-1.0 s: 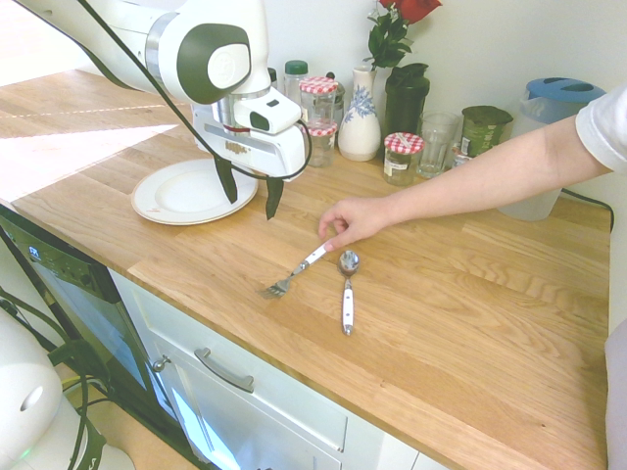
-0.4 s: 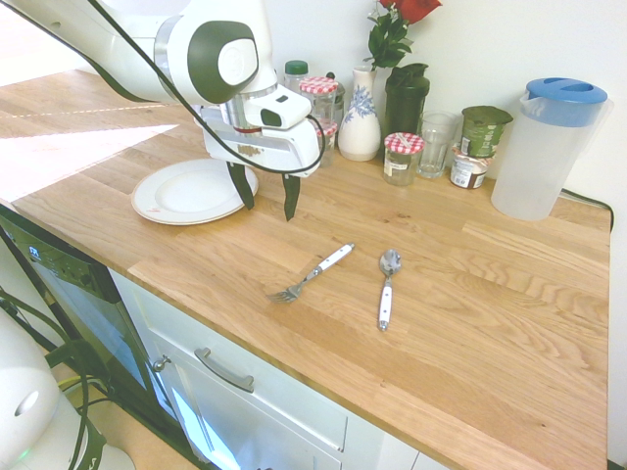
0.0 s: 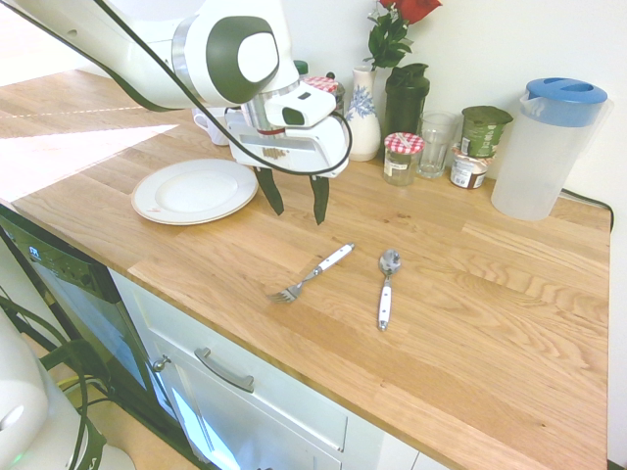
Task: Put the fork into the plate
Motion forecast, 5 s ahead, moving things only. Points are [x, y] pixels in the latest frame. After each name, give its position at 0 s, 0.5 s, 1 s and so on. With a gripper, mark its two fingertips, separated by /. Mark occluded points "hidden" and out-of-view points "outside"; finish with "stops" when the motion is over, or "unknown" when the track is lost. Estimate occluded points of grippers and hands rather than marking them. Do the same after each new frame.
white-handled fork: [313, 273] [313, 273] [313, 273] [313, 274] [313, 275] [313, 278] [314, 279] [310, 267] [287, 214] [263, 164] [232, 173]
gripper: [319, 216]/[281, 208] [333, 250]/[295, 238] [341, 271]/[307, 254] [350, 273]/[320, 253] [355, 276]/[331, 255] [347, 275]/[334, 261] [341, 271]/[338, 267] [342, 267]/[340, 264] [337, 214]/[335, 212] [282, 152]/[279, 150] [210, 138]/[207, 137]

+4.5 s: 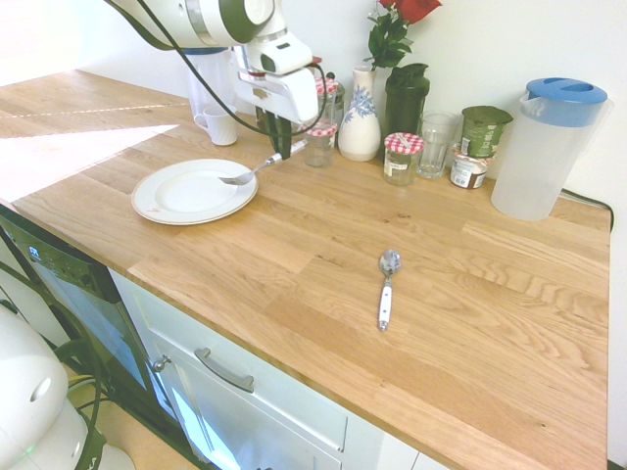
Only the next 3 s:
white-handled fork: [265, 164] [234, 173] [202, 182] [172, 192] [167, 205] [168, 209] [170, 211]
gripper: [287, 154]/[284, 152] [214, 137]/[211, 136] [193, 166]/[190, 165] [192, 179]/[189, 178] [187, 194]/[184, 193] [188, 199]/[185, 198] [196, 199]/[193, 198]

